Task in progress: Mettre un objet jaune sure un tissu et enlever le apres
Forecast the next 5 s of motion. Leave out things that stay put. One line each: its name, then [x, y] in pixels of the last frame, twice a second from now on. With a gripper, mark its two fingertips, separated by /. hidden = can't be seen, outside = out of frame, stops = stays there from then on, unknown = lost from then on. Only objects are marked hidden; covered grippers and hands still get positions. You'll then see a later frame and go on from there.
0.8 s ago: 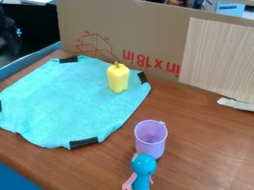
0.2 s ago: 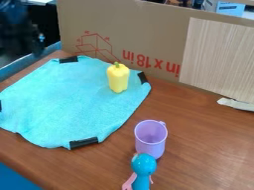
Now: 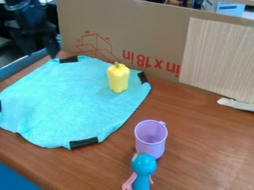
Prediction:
yellow toy bell pepper: [118, 77] [118, 77] [118, 77] [118, 77] [118, 77] [117, 78] [117, 78] [122, 79] [130, 81] [152, 89] [168, 98]
black robot gripper: [29, 54]/[53, 58] [61, 58]/[86, 62] [83, 58]/[108, 60] [87, 53]/[114, 55] [92, 58]/[117, 60] [98, 62]/[117, 65] [103, 67]/[118, 69] [113, 70]/[123, 72] [125, 72]/[131, 73] [146, 80]/[152, 82] [161, 88]/[168, 90]

